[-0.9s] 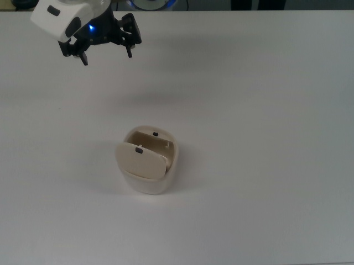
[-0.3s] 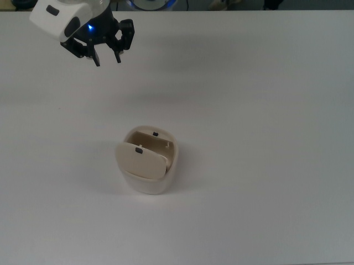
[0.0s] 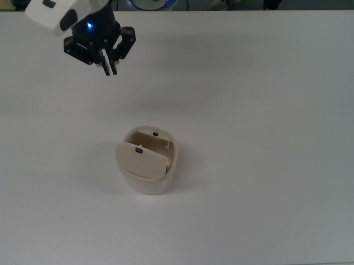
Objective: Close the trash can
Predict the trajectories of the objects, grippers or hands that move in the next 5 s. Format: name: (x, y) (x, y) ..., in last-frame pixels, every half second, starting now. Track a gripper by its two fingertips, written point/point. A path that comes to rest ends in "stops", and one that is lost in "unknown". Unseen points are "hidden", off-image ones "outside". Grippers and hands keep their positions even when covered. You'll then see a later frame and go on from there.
white trash can lid: (141, 161) (141, 161) (141, 161) (143, 157) (146, 153) stops
gripper: (108, 72)/(115, 71) (135, 113)/(136, 113) (147, 159)/(148, 159) (150, 154)/(150, 154) (153, 139)/(153, 139) (152, 134)/(153, 134) (152, 136)/(153, 136) (152, 136)/(153, 136) (140, 127)/(156, 123) (122, 92)/(146, 88) (109, 77)/(149, 74)

